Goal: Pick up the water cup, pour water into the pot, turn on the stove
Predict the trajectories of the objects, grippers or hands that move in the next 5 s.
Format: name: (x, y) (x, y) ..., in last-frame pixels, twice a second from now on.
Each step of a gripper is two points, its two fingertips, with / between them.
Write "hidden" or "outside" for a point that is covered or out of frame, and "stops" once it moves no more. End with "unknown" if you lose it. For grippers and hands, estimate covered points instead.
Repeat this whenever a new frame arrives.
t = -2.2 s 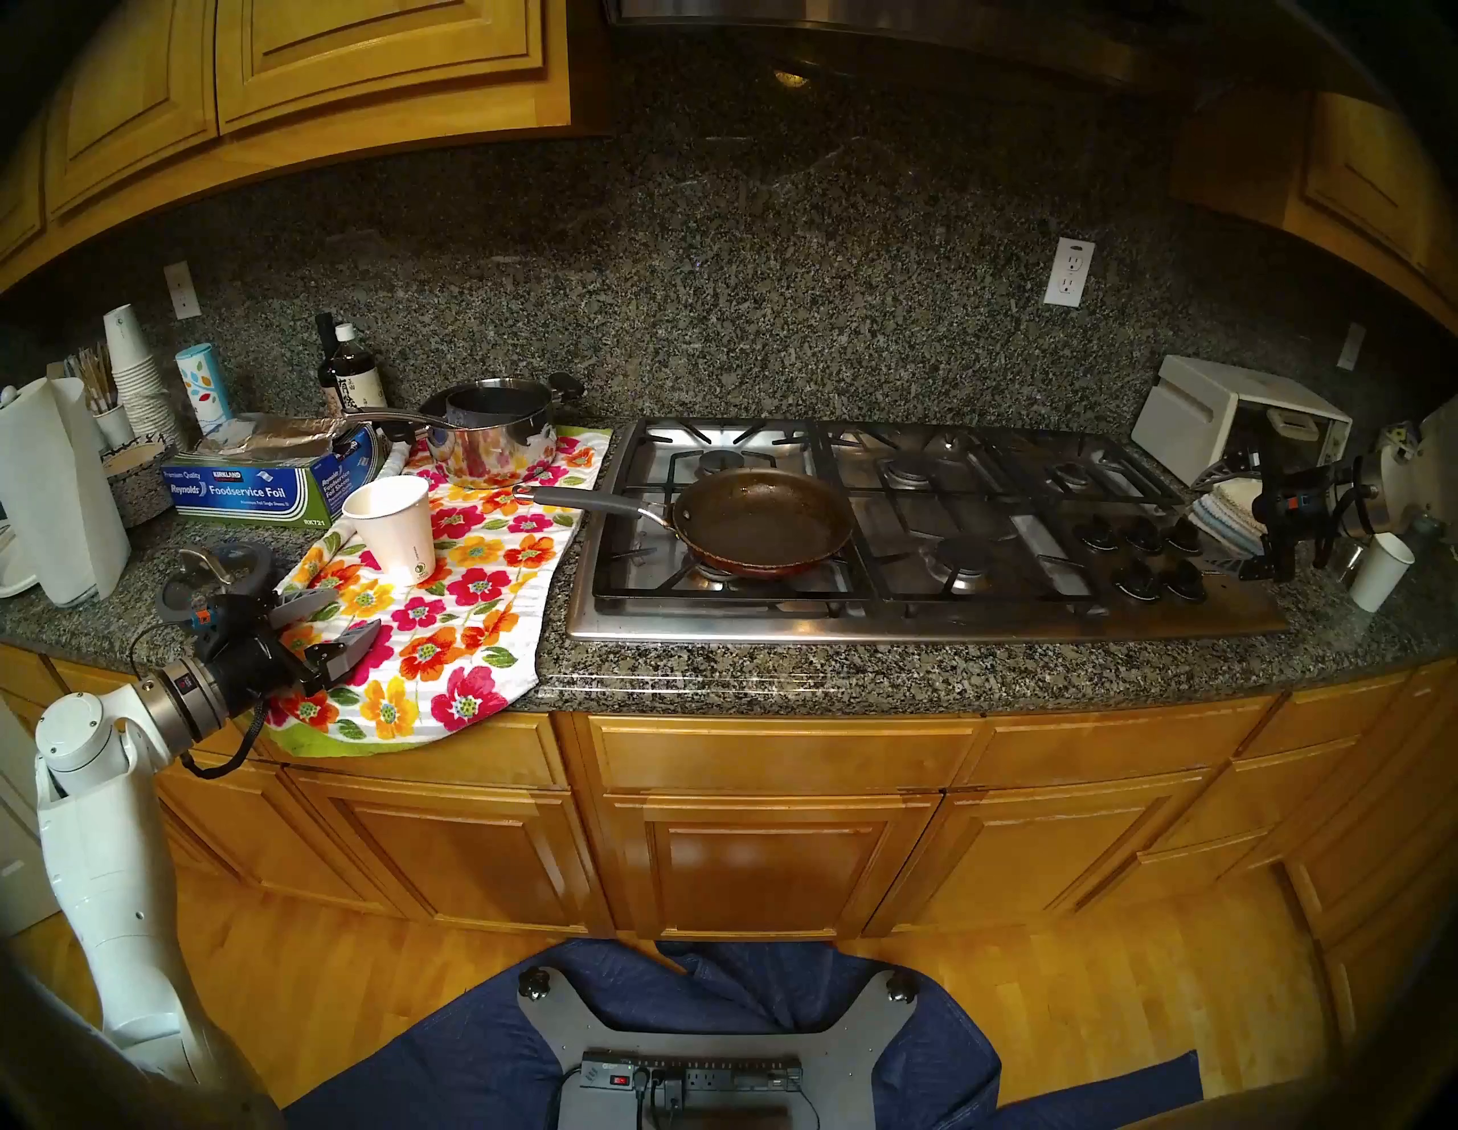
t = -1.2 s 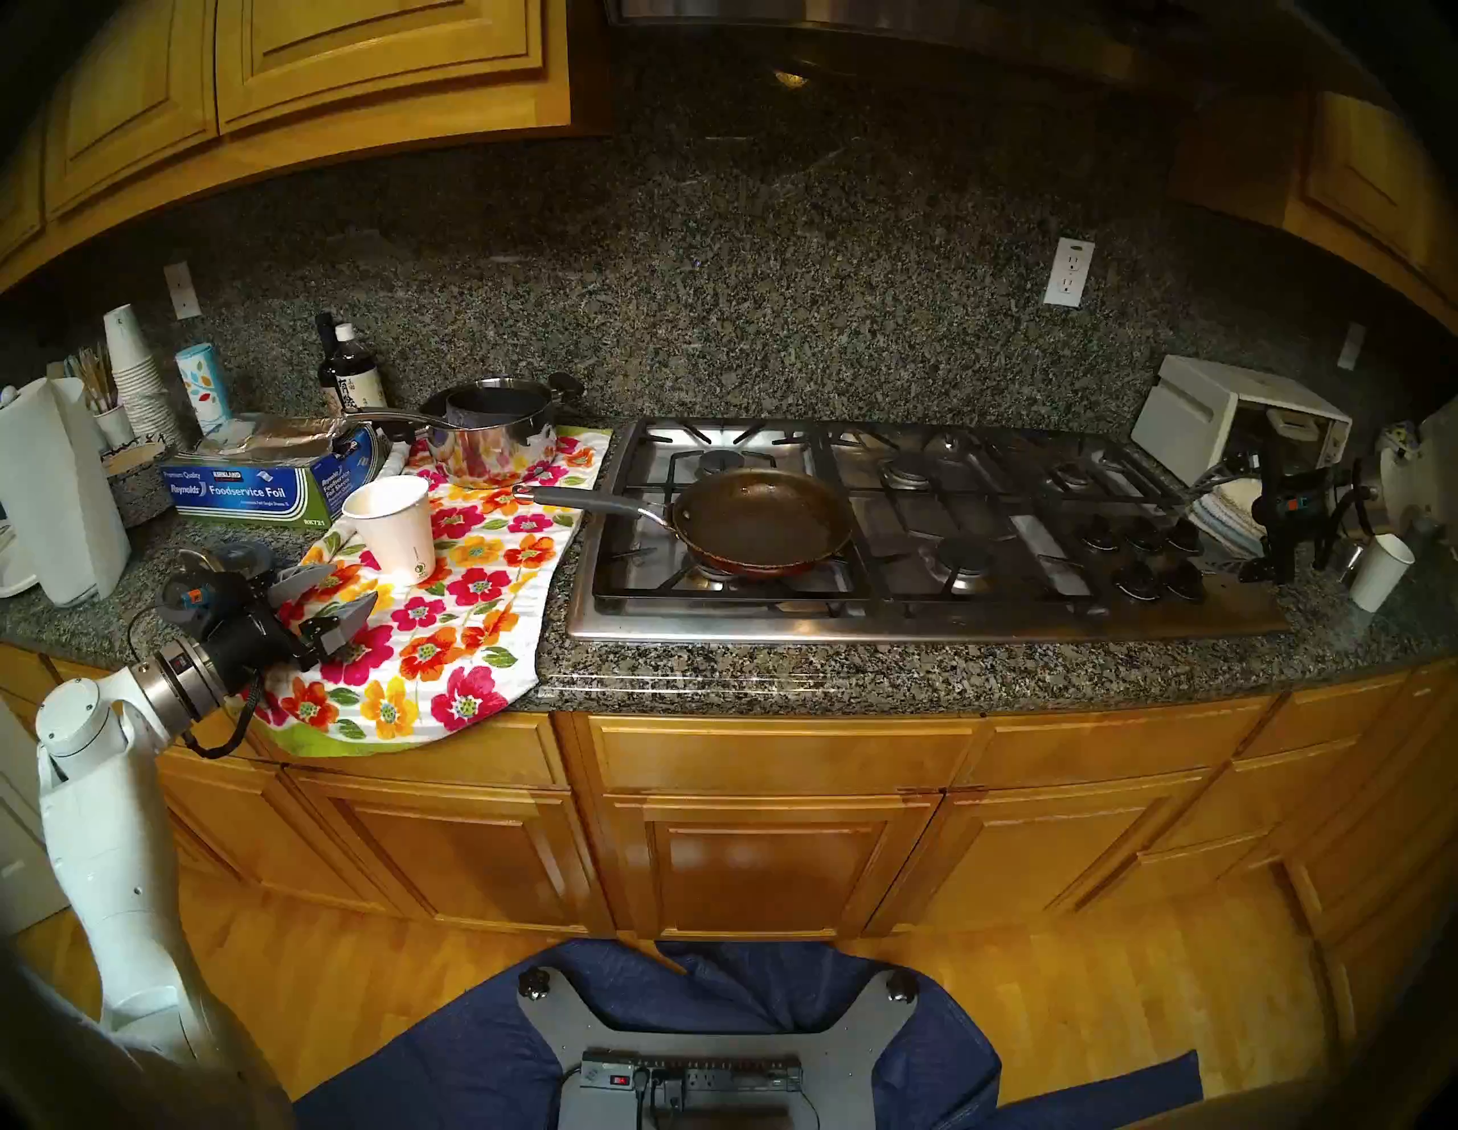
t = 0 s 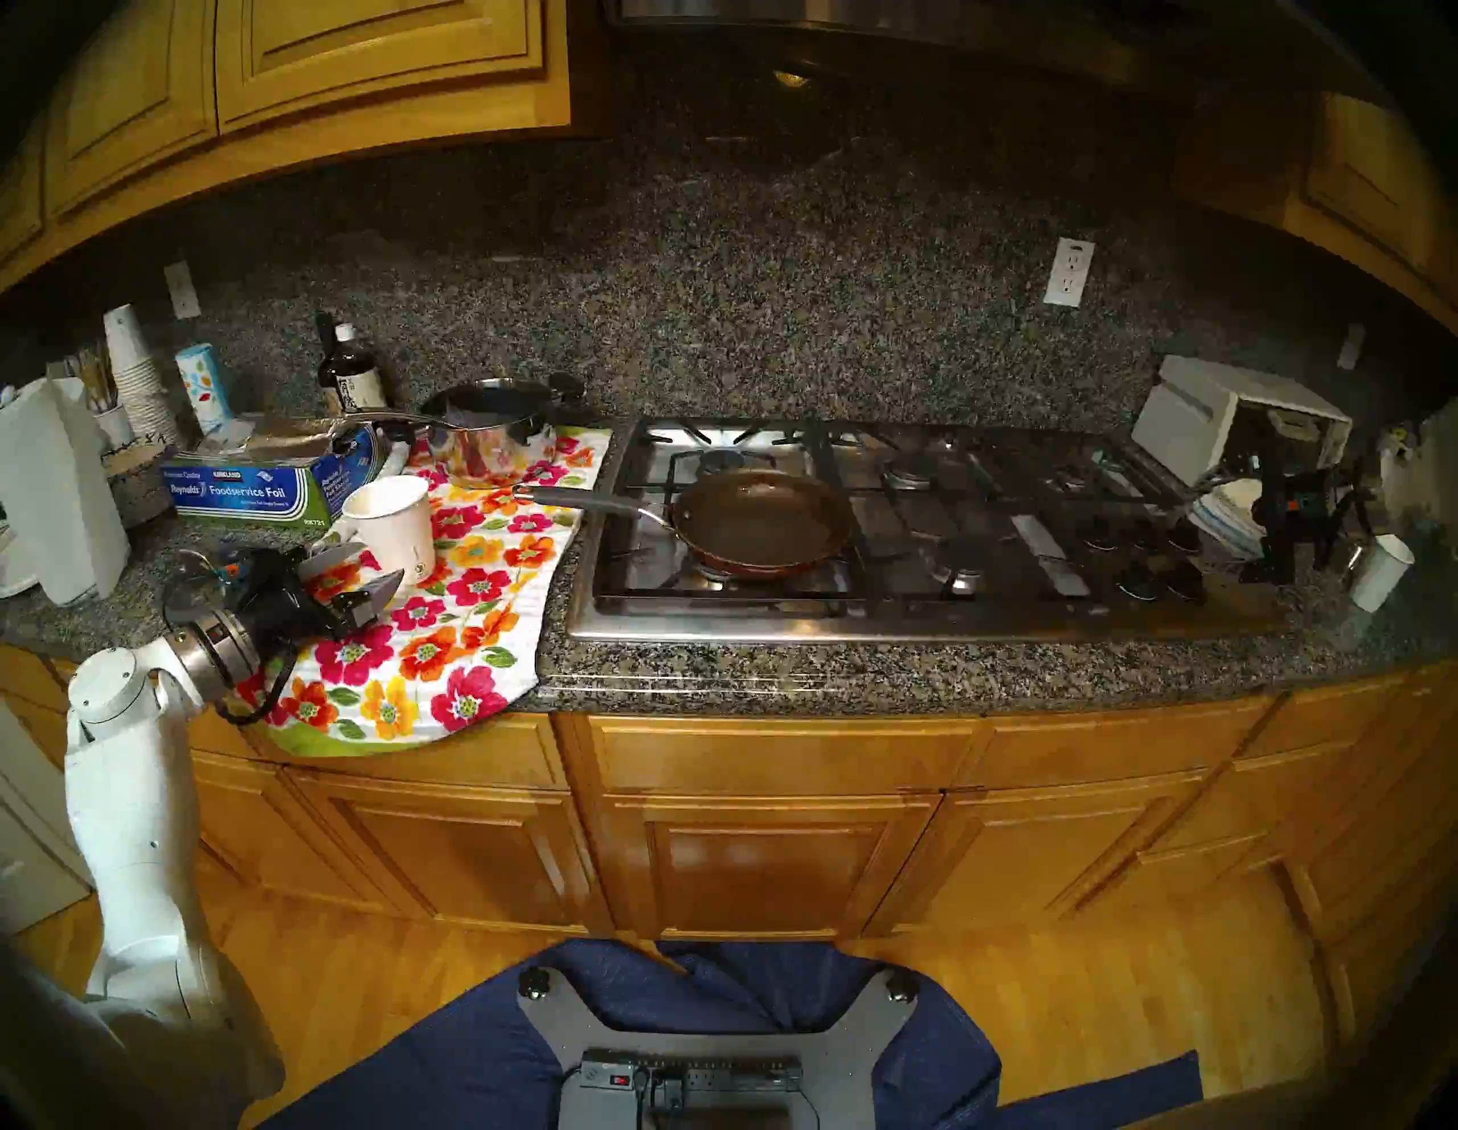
white paper cup: (394, 526) (394, 526) (394, 526) (394, 526) (394, 526) (394, 526) (395, 526) (399, 525) (405, 514) (430, 504) (467, 497)
robot's left gripper: (331, 557)/(371, 585) (336, 545)/(376, 573) (338, 536)/(378, 564) (348, 528)/(387, 556) (360, 525)/(398, 553) (362, 525)/(400, 551) (366, 527)/(396, 548) (369, 527)/(397, 549) (372, 510)/(399, 535) (388, 494)/(414, 523) (437, 489)/(463, 520)

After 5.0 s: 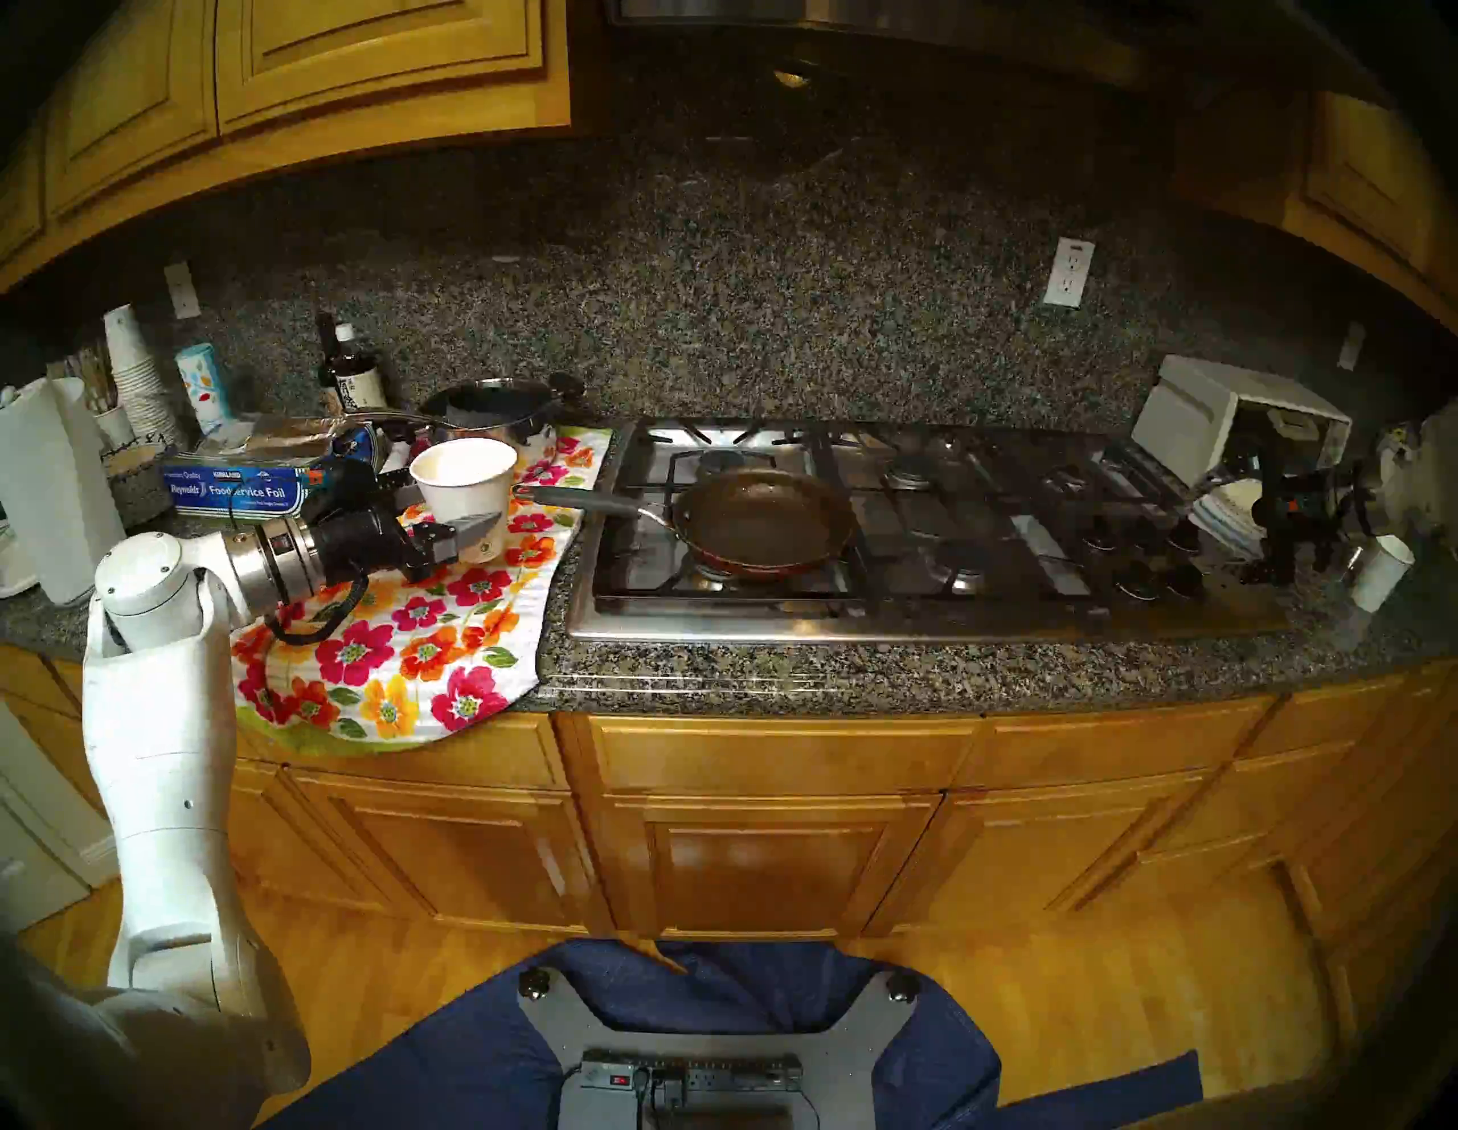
white paper cup: (467, 497) (517, 492) (568, 497) (628, 512) (640, 504) (640, 490) (640, 477) (655, 485) (660, 486) (667, 484) (671, 490)
robot's left gripper: (437, 489)/(463, 520) (482, 482)/(509, 516) (534, 485)/(562, 520) (595, 500)/(623, 534) (635, 498)/(662, 533) (635, 489)/(661, 527) (605, 456)/(631, 497) (622, 465)/(646, 507) (628, 467)/(651, 507) (633, 450)/(654, 492) (647, 470)/(664, 515)

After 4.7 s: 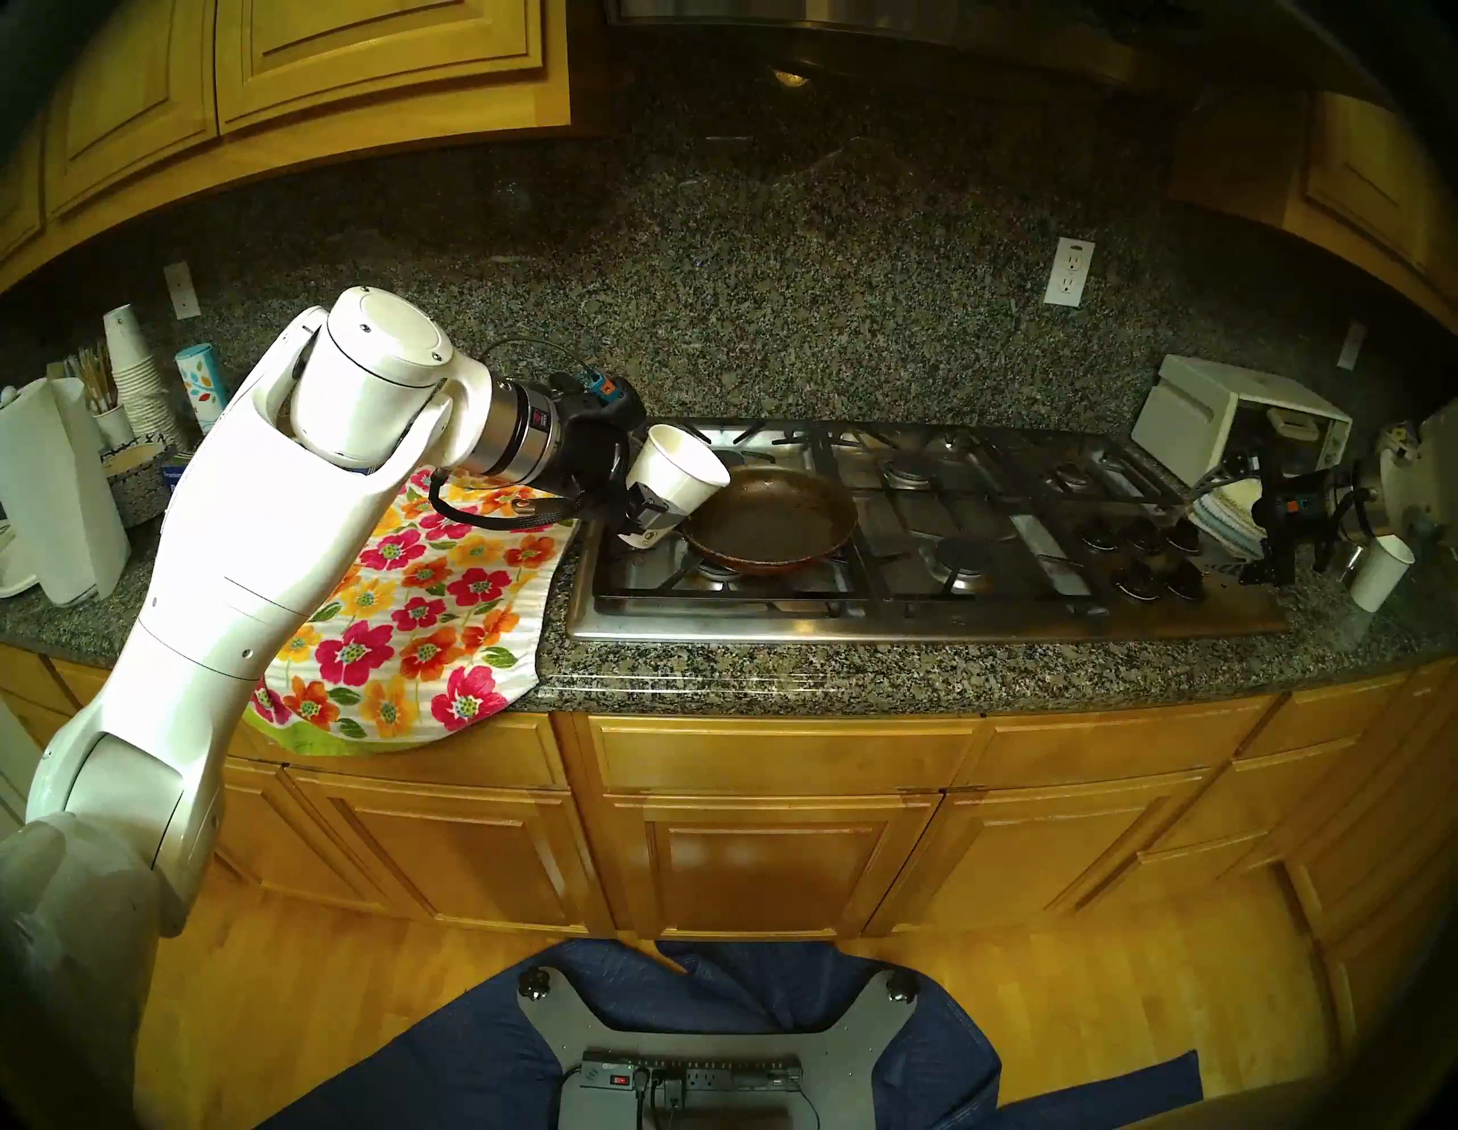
white paper cup: (670, 483) (672, 494) (661, 483) (665, 478) (669, 485) (670, 485) (661, 466) (661, 461) (665, 456) stops
robot's left gripper: (641, 459)/(661, 502) (644, 467)/(660, 512) (633, 456)/(647, 500) (642, 452)/(654, 495) (652, 465)/(659, 509) (653, 456)/(655, 502) (642, 435)/(642, 480) (647, 431)/(644, 476) (653, 427)/(648, 470) stops

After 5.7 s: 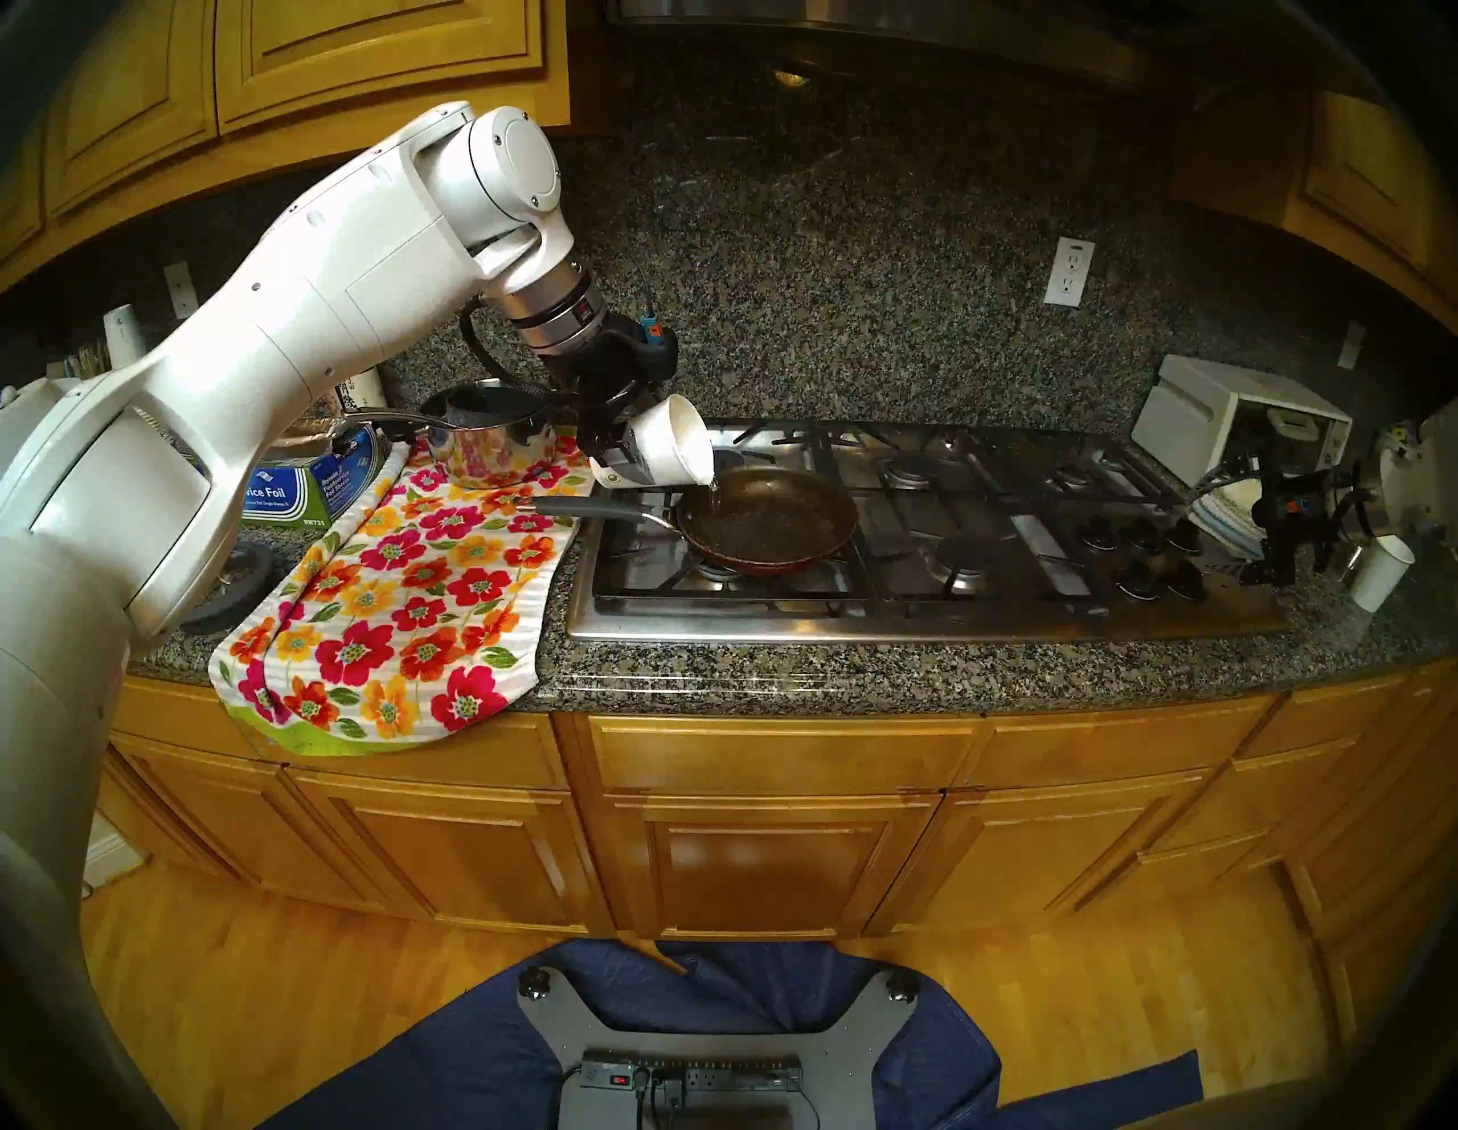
white paper cup: (656, 444) (660, 442) (659, 440) (656, 437) (655, 434) (664, 431) (673, 429) (677, 426) (682, 424) (688, 421) (692, 416)
robot's left gripper: (653, 411)/(639, 452) (661, 407)/(646, 448) (655, 406)/(638, 447) (656, 402)/(638, 442) (659, 399)/(638, 439) (666, 396)/(644, 435) (677, 392)/(652, 430) (679, 388)/(654, 426) (684, 386)/(658, 423) (697, 378)/(668, 416) (697, 374)/(667, 412)

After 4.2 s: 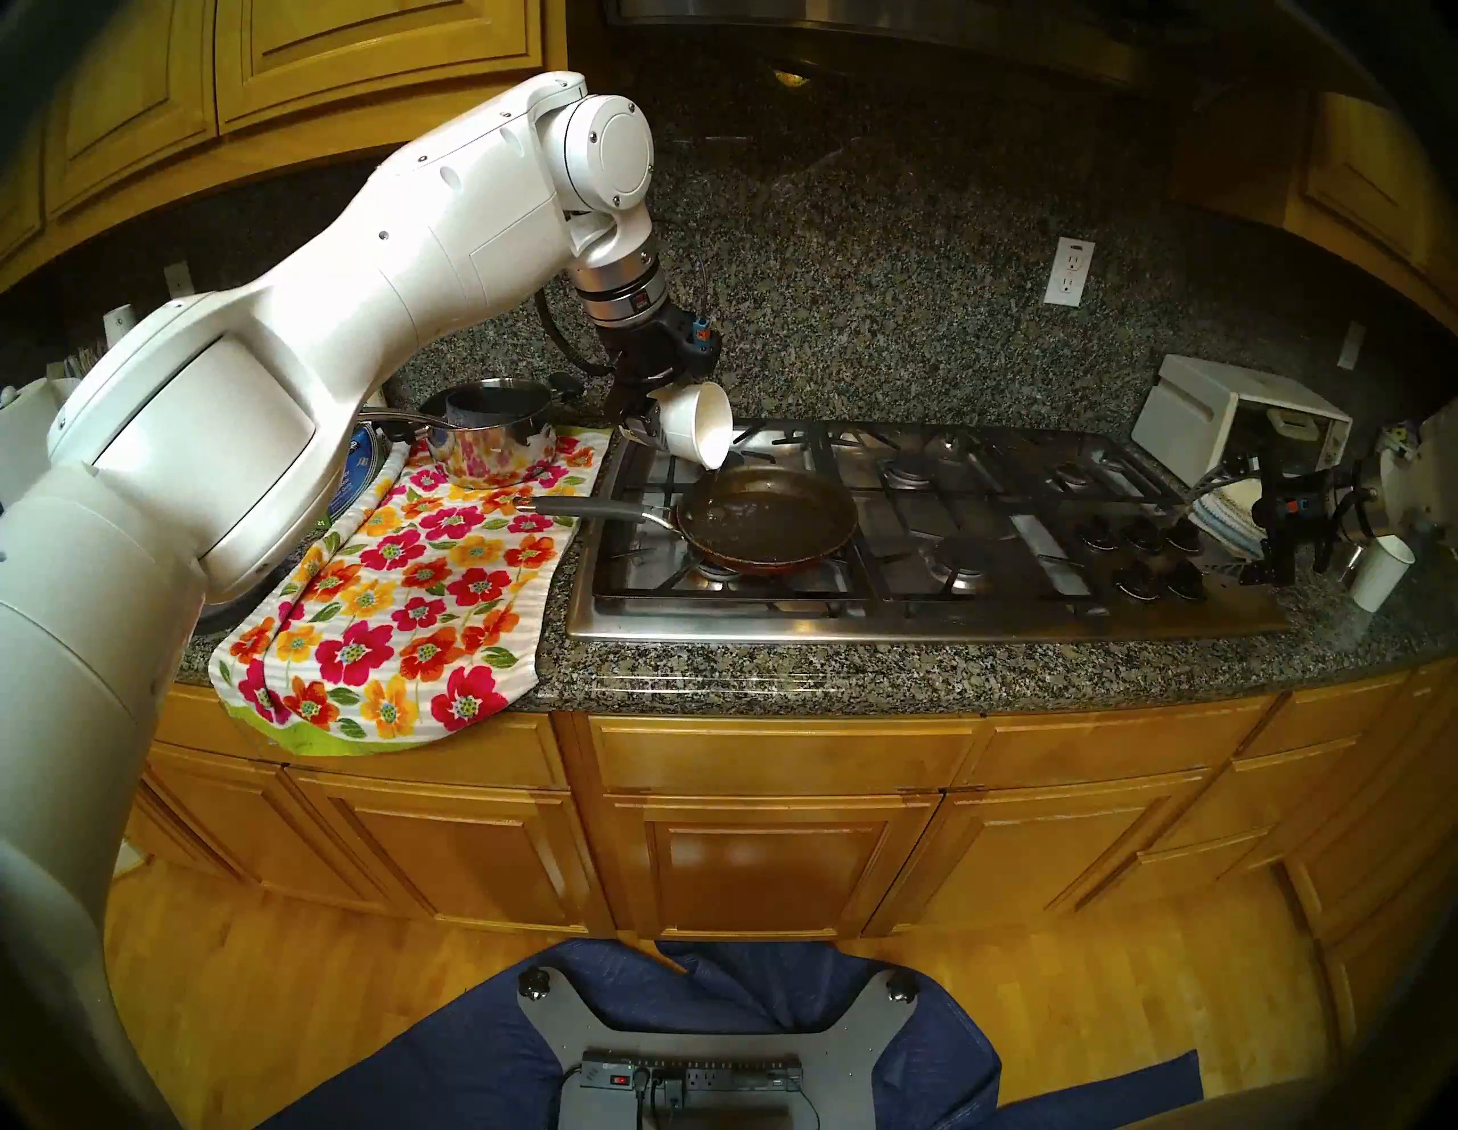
white paper cup: (686, 424) (690, 419) (693, 412) (696, 400) (701, 381) (696, 367) (678, 367) (661, 367) (633, 367) (604, 365) (574, 378)
robot's left gripper: (689, 383)/(662, 421) (698, 375)/(669, 414) (698, 374)/(668, 412) (698, 362)/(673, 402) (699, 344)/(678, 387) (690, 329)/(676, 375) (665, 333)/(658, 379) (644, 338)/(641, 384) (612, 337)/(615, 381) (580, 339)/(589, 381) (549, 354)/(564, 393)

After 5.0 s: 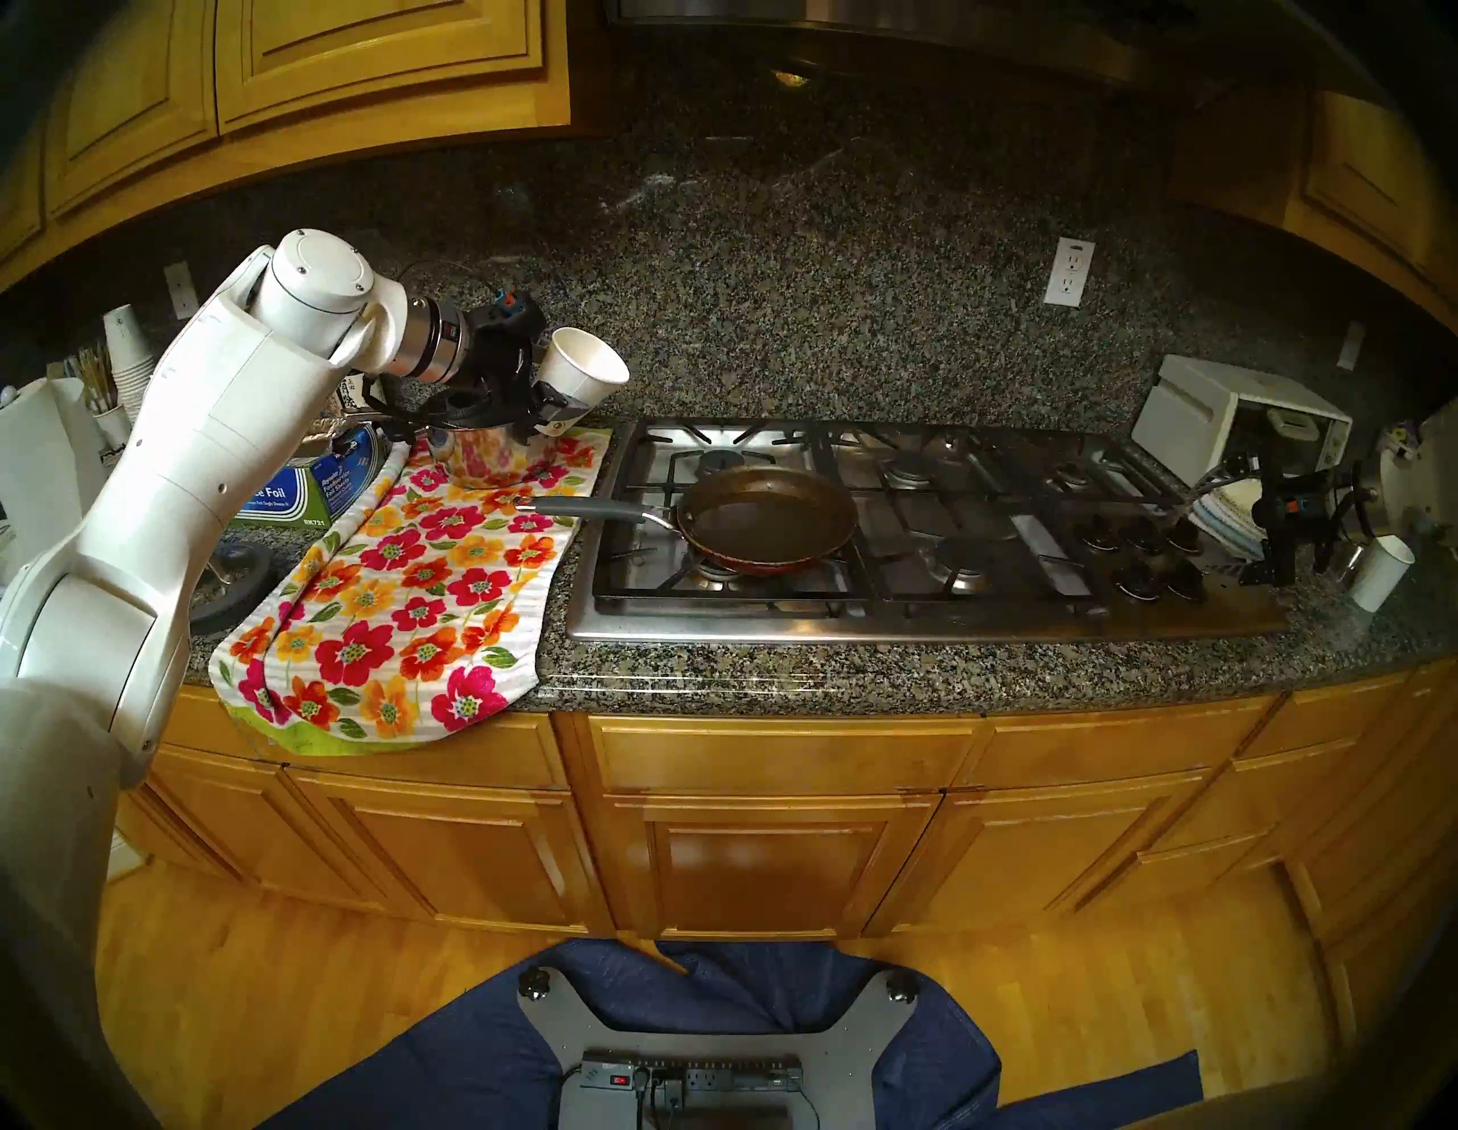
white paper cup: (574, 378) (549, 385) (530, 402) (512, 420) (493, 445) (474, 468) (455, 494) (442, 504) stops
robot's left gripper: (549, 354)/(564, 393) (522, 364)/(543, 402) (503, 387)/(528, 422) (479, 406)/(508, 436) (466, 435)/(497, 462) (443, 460)/(475, 485) (423, 490)/(455, 513) (413, 501)/(445, 522) (410, 504)/(442, 525) (408, 509)/(440, 531) (401, 511)/(443, 539)

